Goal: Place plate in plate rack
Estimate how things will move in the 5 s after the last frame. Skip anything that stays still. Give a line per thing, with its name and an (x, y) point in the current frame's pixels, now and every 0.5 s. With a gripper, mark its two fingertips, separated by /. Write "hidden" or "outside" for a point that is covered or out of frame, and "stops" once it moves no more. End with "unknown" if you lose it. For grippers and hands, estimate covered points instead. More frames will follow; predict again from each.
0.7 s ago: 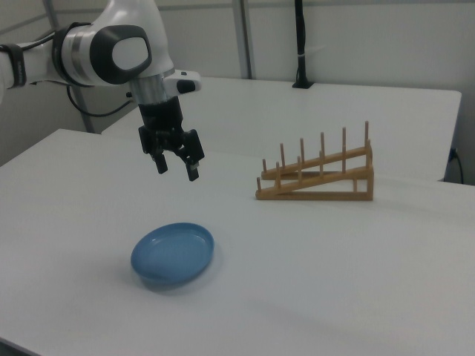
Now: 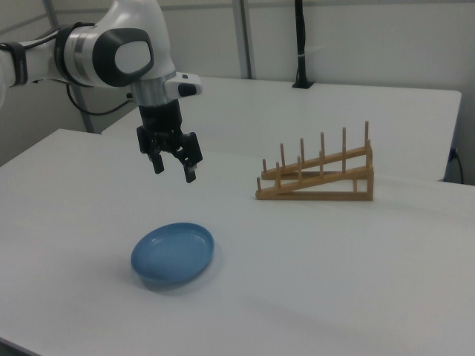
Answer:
blue plate: (172, 254) (172, 254) (172, 254) (172, 253) (170, 250) (171, 239) (191, 185) (226, 148) (267, 117) (297, 106) (314, 109)
gripper: (189, 179)/(160, 171) (204, 194)/(169, 188) (228, 233)/(193, 229) (221, 246)/(198, 244) (211, 251)/(205, 250) (208, 246)/(205, 246) (224, 177)/(222, 177) (267, 105)/(265, 105) (292, 89)/(291, 89) (300, 96)/(299, 97) (314, 96)/(314, 96)

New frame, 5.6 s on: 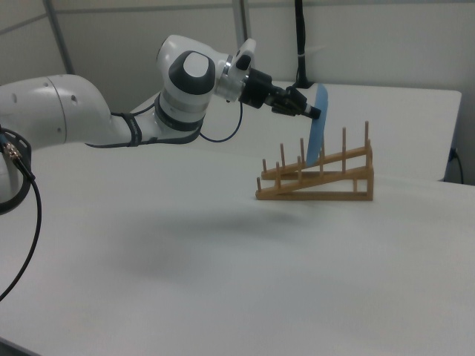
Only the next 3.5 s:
blue plate: (317, 125) (316, 127) (315, 130) (314, 138) (314, 141) stops
gripper: (316, 114)/(315, 114) (315, 119)/(314, 120) (312, 122)/(311, 122) (312, 131)/(311, 131) (312, 136)/(311, 136) (315, 134)/(308, 135) (291, 94)/(280, 87) (226, 120)/(211, 106)

